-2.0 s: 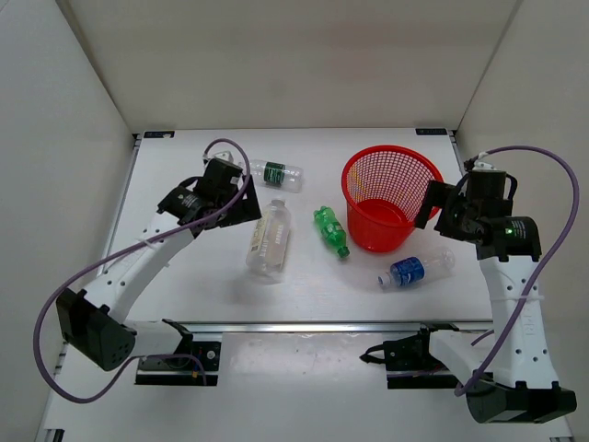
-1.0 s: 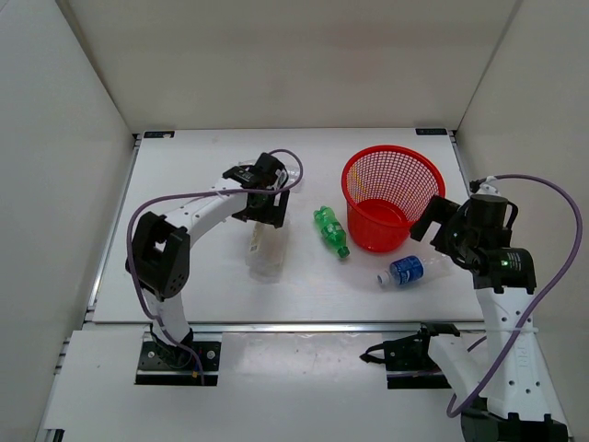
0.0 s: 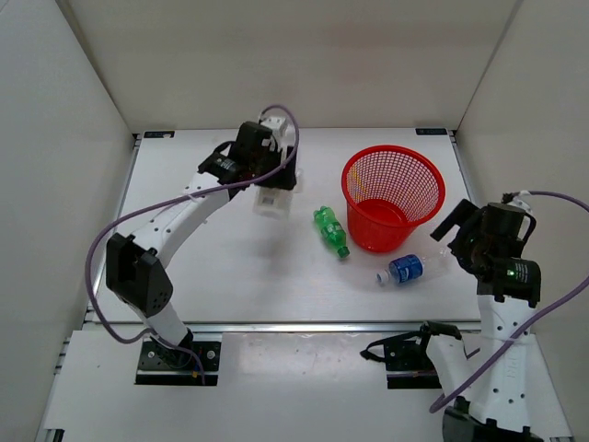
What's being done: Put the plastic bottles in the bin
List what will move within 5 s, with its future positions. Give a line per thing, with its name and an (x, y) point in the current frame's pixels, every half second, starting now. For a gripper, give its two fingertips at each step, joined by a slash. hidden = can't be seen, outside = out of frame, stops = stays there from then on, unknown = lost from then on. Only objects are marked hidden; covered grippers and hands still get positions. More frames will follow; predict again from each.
large clear bottle with white cap: (279, 177) (355, 121) (389, 168) (384, 207) stops
clear bottle with blue label: (416, 270) (416, 270) (416, 270) (417, 270) (421, 273) (460, 220) hidden (409, 203) (403, 215) stops
small green bottle: (330, 231) (330, 231) (330, 231) (330, 231) (330, 231) (330, 231) (330, 231) (330, 231) (328, 235) (301, 209) (364, 134)
robot's left gripper: (267, 176)/(295, 181) (361, 115)/(390, 125) (379, 129)/(410, 141) (252, 141)/(284, 139) (214, 228)/(243, 218) (263, 215)/(291, 209) (299, 199)/(328, 195) (300, 212)/(329, 208) (312, 225)/(338, 222) (288, 200)/(310, 195) (354, 79)/(382, 78)
robot's right gripper: (438, 230)/(469, 253) (441, 244)/(464, 272) (437, 236)/(452, 265) (422, 251)/(438, 279) (419, 263)/(426, 276) (496, 206)/(508, 222) (428, 129)/(451, 134) (412, 154)/(451, 159) (423, 151)/(463, 159) (445, 169)/(486, 182) (446, 225)/(478, 244)

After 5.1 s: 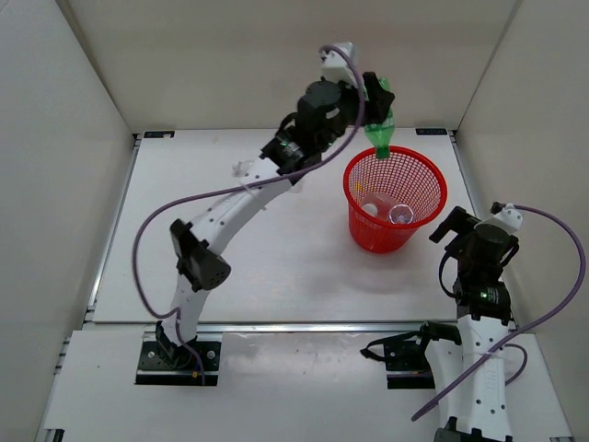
large clear bottle with white cap: (381, 207) (380, 204) (378, 204) (376, 203) hidden (376, 195) stops
clear bottle with blue label: (399, 217) (400, 211) (397, 215) hidden (396, 204) stops
small green bottle: (379, 116) (397, 184) (402, 192) stops
clear bottle with dark green label: (269, 174) (269, 174) (269, 174) (269, 174) (269, 174) (262, 179) (259, 180) (246, 165) (304, 100) (392, 158) (395, 166)
robot's left gripper: (365, 94)/(393, 95) (325, 131)/(357, 129) (173, 199)/(199, 179) (163, 248)/(190, 227) (164, 249)/(192, 229) (164, 254)/(192, 235) (160, 254)/(190, 235) (153, 245)/(184, 226) (160, 219)/(191, 202) (177, 209)/(206, 193) (185, 210)/(213, 193)
robot's right gripper: (443, 225)/(475, 242) (438, 190)/(476, 202) (318, 151)/(347, 137) (266, 166)/(283, 148) (272, 169)/(287, 155) (259, 189)/(273, 174) (260, 197)/(275, 180) (252, 179)/(261, 169) (309, 100)/(323, 89) (394, 175)/(411, 170) (392, 170)/(422, 161)

